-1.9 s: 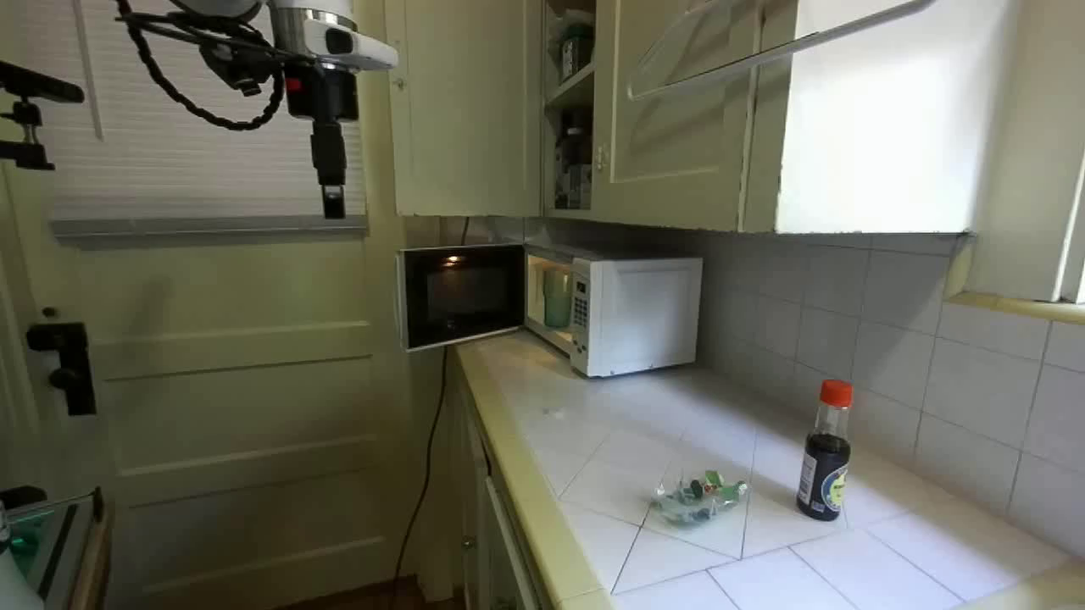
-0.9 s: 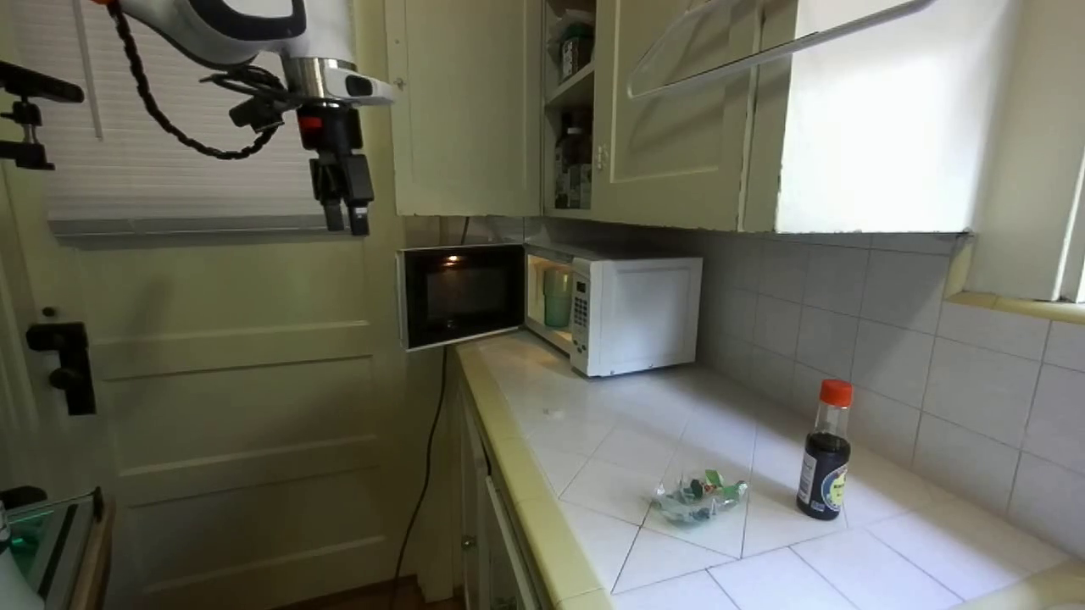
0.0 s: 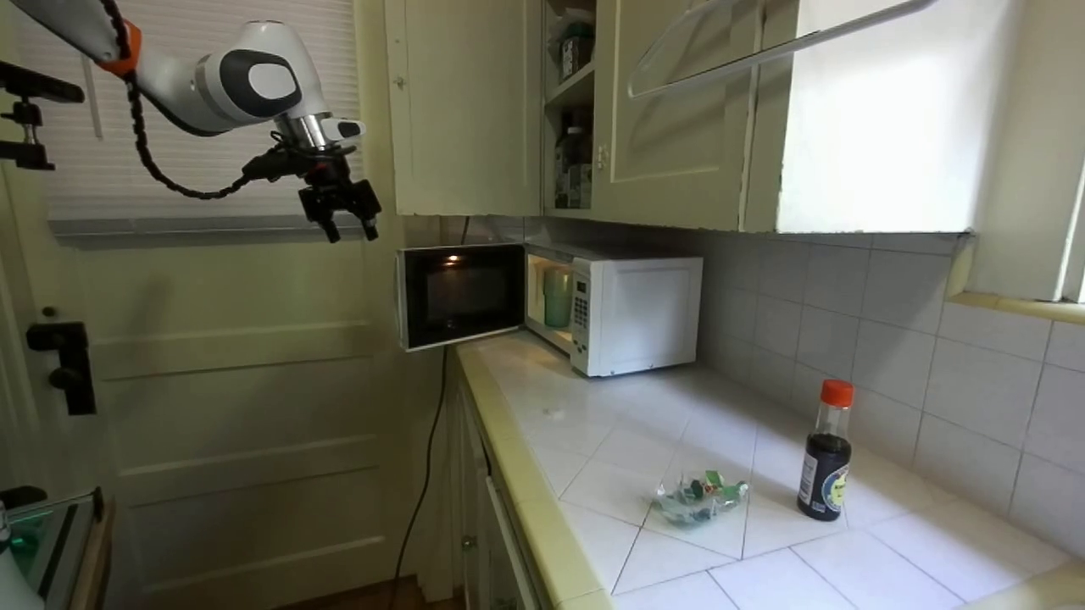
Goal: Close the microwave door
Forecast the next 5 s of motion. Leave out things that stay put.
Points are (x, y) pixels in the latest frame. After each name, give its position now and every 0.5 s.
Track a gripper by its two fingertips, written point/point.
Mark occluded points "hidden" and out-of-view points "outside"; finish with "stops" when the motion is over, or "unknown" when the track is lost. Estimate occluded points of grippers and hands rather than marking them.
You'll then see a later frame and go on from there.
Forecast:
white microwave door with dark window: (461, 297) (461, 297) (461, 297) (461, 297) (461, 297) (461, 297) (472, 299) (485, 302) (498, 303) stops
gripper: (375, 240)/(339, 243) (383, 233)/(353, 233) (406, 242)/(383, 228) (408, 236)/(387, 214) (419, 260)/(403, 233) (419, 275)/(404, 249) (428, 282)/(411, 259) (467, 273)/(451, 256) (519, 229)/(505, 217) (432, 233)/(424, 228) (388, 237)/(381, 229)

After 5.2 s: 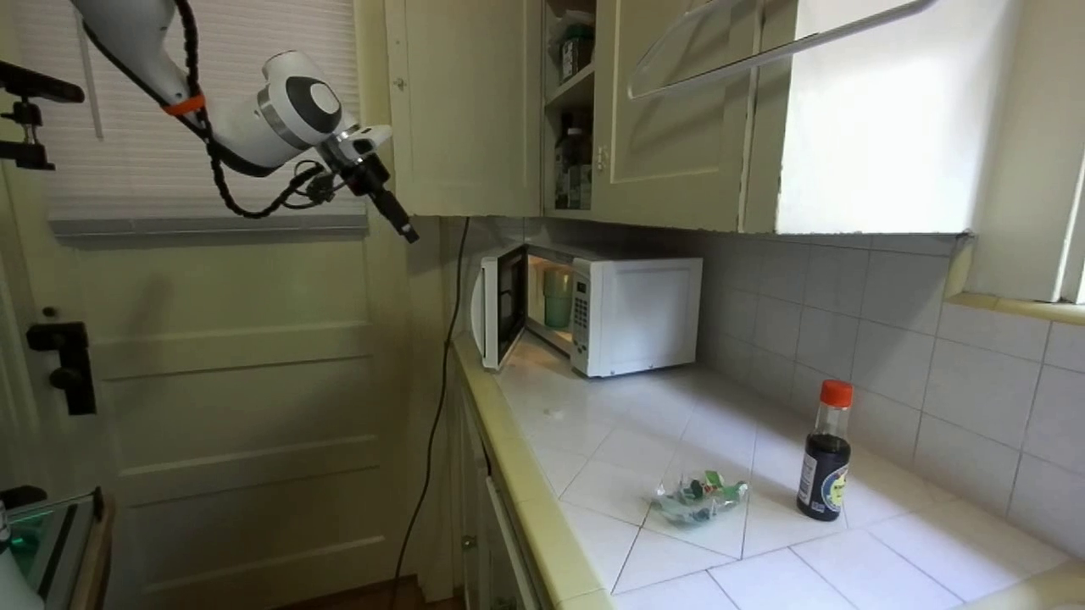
white microwave door with dark window: (504, 303) (504, 303) (504, 303) (509, 303) (524, 303) (540, 303) stops
gripper: (416, 240)/(406, 233) (467, 267)/(448, 261) (472, 269)/(449, 264) (484, 266)/(461, 260) (516, 279)/(495, 272) (551, 272)/(532, 267) (558, 277)/(541, 275) (565, 281)/(549, 280) (535, 286)/(516, 283) (493, 293)/(475, 285) (470, 314)/(457, 310)

